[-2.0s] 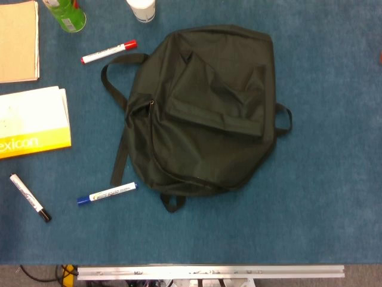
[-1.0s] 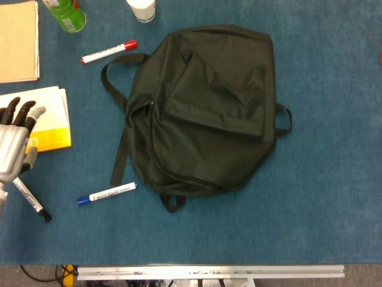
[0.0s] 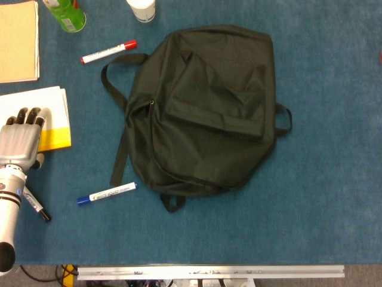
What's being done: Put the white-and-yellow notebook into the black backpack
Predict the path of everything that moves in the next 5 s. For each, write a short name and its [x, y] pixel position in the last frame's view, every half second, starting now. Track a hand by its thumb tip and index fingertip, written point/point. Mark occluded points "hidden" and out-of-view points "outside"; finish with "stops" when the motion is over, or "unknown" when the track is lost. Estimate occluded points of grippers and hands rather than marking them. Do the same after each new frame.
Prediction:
white-and-yellow notebook: [31, 123] [31, 123] [31, 122] [30, 116] [26, 103] [24, 96] [25, 94] [25, 91] [28, 83] [32, 87] [38, 100]
left robot hand: [41, 155]/[47, 110] [43, 156]/[48, 110] [42, 152]/[46, 107] [42, 147]/[46, 105] [38, 128]/[40, 103] [34, 116]/[37, 103] [35, 112]/[36, 105] [33, 105]/[33, 98] [31, 104]/[31, 98] [31, 115]/[31, 110] [36, 131]/[37, 127]
right robot hand: outside outside outside outside outside outside outside outside outside [349, 162]/[348, 123] [259, 190]/[239, 141]

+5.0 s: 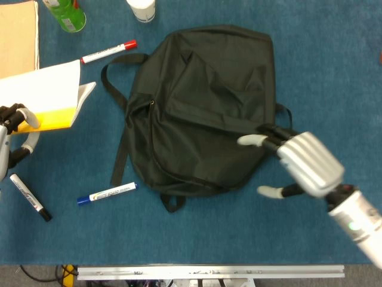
white-and-yellow notebook: [38, 100] [40, 108] [39, 110] [41, 112] [56, 121] [86, 133] [127, 142] [156, 142] [174, 140] [183, 136] [180, 132]
left robot hand: [36, 131]/[37, 127] [37, 139]/[38, 134] [35, 142]/[37, 138] [35, 144]/[37, 140] [46, 154]/[47, 149] [73, 166]/[75, 161] [112, 173]/[116, 168] [143, 170]/[147, 167] [165, 169]/[169, 166] [180, 167]/[183, 164] [173, 158]/[175, 156]
right robot hand: [259, 190]/[239, 141] [217, 194]/[193, 146] [210, 178]/[189, 138] [216, 138]/[205, 127] [215, 110]/[206, 99] [208, 89]/[202, 75] [202, 74]/[197, 58] [200, 65]/[195, 48] [199, 61]/[194, 45] [195, 60]/[190, 44] [195, 62]/[188, 46]

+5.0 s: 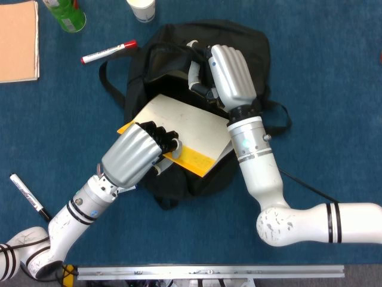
white-and-yellow notebook: [180, 132] [179, 122] [185, 113] [190, 110] [189, 113] [188, 119] [188, 122] [187, 124] [186, 124] hidden hidden
black backpack: [195, 108] [189, 108] [185, 108] [186, 105] [188, 107] [189, 109] [190, 110] stops
left robot hand: [173, 158]/[175, 156] [175, 148]/[178, 144] [180, 138]/[183, 135] [182, 133]/[185, 129] [176, 134]/[184, 111] [160, 143]/[171, 97] [134, 152]/[147, 98] [92, 144]/[97, 84] [48, 132]/[44, 70] [28, 133]/[22, 72] [4, 141]/[0, 81]
right robot hand: [195, 62]/[188, 46] [190, 68]/[183, 52] [188, 70]/[182, 53] [185, 76]/[178, 59] [186, 77]/[179, 60] [192, 77]/[185, 61] [202, 78]/[195, 63] [195, 111]/[188, 89] [206, 139]/[195, 70] [254, 114]/[248, 57] outside

